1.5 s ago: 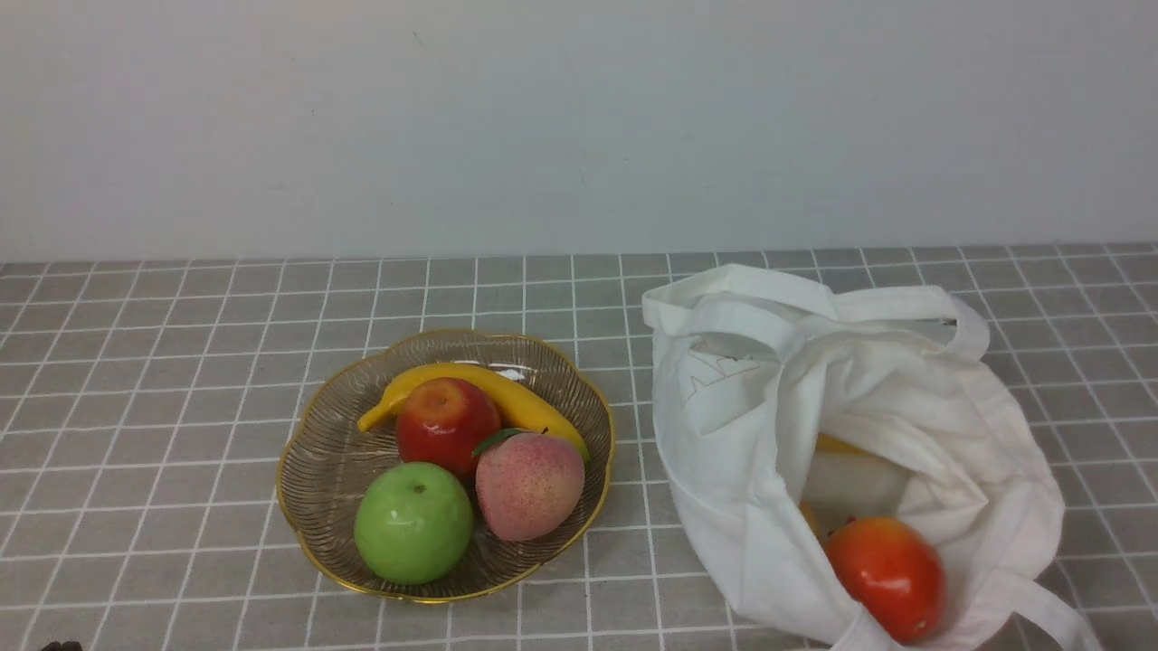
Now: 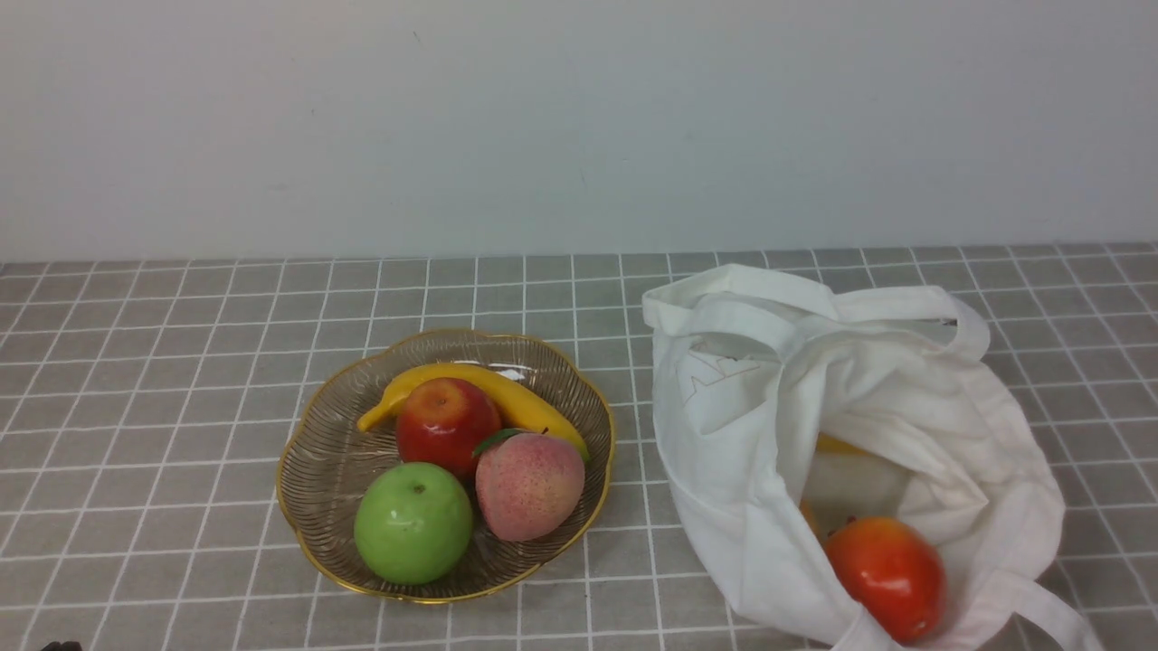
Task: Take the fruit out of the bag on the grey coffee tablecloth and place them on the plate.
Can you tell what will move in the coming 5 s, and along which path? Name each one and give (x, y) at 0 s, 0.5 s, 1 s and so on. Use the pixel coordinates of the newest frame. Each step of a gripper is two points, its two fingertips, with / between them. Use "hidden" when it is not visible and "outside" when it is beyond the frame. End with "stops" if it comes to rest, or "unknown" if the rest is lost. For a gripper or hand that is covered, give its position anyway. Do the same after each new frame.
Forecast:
red-orange pomegranate: (885, 577) (885, 577) (885, 577) (885, 577) (878, 579) (878, 557) (801, 360) (458, 394) (337, 410) (345, 435) (355, 470)
robot's right gripper: outside outside (1015, 492)/(1029, 494) (877, 533)/(972, 536) (835, 563)/(927, 559) (842, 541)/(922, 535) (820, 283)/(900, 282) (413, 401)/(487, 359) (295, 399)/(367, 353) (299, 427)/(375, 376) (400, 262)/(450, 223)

